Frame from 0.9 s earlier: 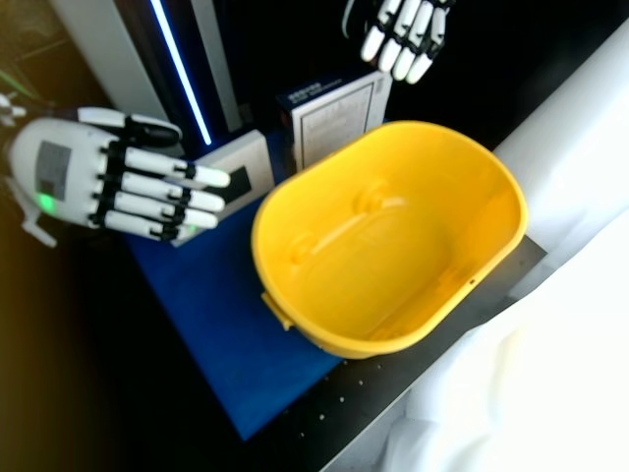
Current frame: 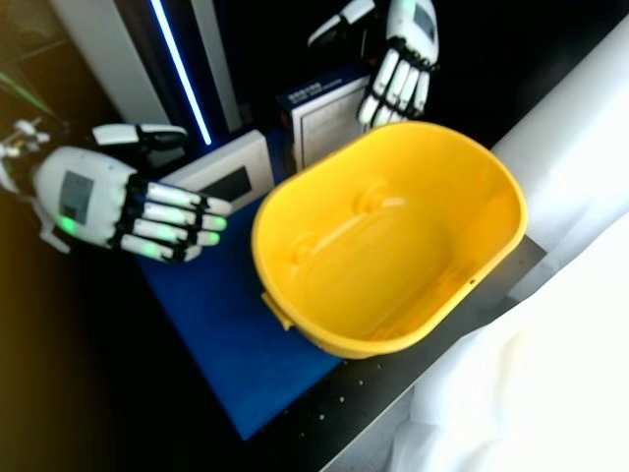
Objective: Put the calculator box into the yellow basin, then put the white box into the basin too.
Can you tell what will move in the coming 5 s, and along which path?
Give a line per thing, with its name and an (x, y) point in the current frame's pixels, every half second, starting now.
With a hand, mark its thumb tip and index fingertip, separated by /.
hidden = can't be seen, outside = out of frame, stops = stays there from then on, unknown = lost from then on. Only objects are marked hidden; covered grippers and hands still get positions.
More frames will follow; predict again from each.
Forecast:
blue and white calculator box: (335, 124) (341, 121) (349, 93) (368, 66) (398, 99) (418, 190) (420, 240) (399, 259) (397, 264) stops
white box with dark rectangle: (211, 188) (210, 182) (209, 166) (210, 151) (212, 159) (216, 160) (216, 159) (221, 144) (227, 104) (254, 82) (312, 91)
left robot hand: (185, 134)/(230, 208) (169, 158)/(220, 202) (156, 163)/(211, 185) (153, 151)/(209, 171) (162, 160)/(212, 182) (170, 163)/(218, 184) (171, 162)/(219, 183) (173, 149)/(223, 166) (173, 104)/(224, 124) (196, 78)/(249, 99) (252, 87)/(311, 108)
right robot hand: (310, 44)/(362, 121) (329, 63)/(362, 119) (344, 50)/(368, 90) (367, 23)/(395, 60) (414, 52)/(441, 92) (431, 136)/(460, 179) (435, 181)/(482, 230) (447, 143)/(564, 190) outside outside outside

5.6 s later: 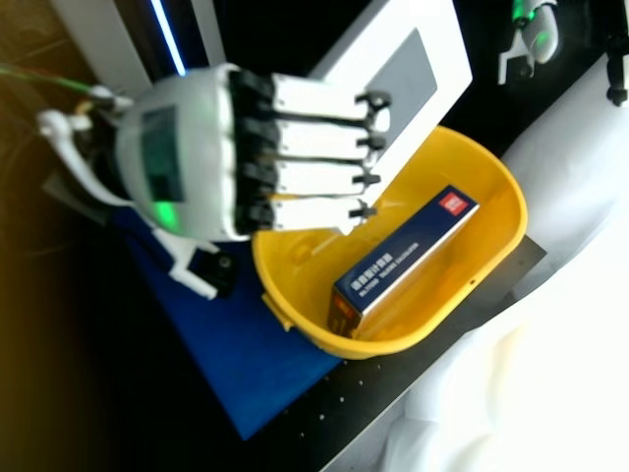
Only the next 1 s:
white box with dark rectangle: (381, 103) (369, 160) (357, 216)
left robot hand: (319, 98)/(386, 119) (323, 109)/(417, 115) (328, 119)/(448, 112)
right robot hand: (539, 63)/(617, 103) (533, 66)/(616, 102) (527, 69)/(615, 100)

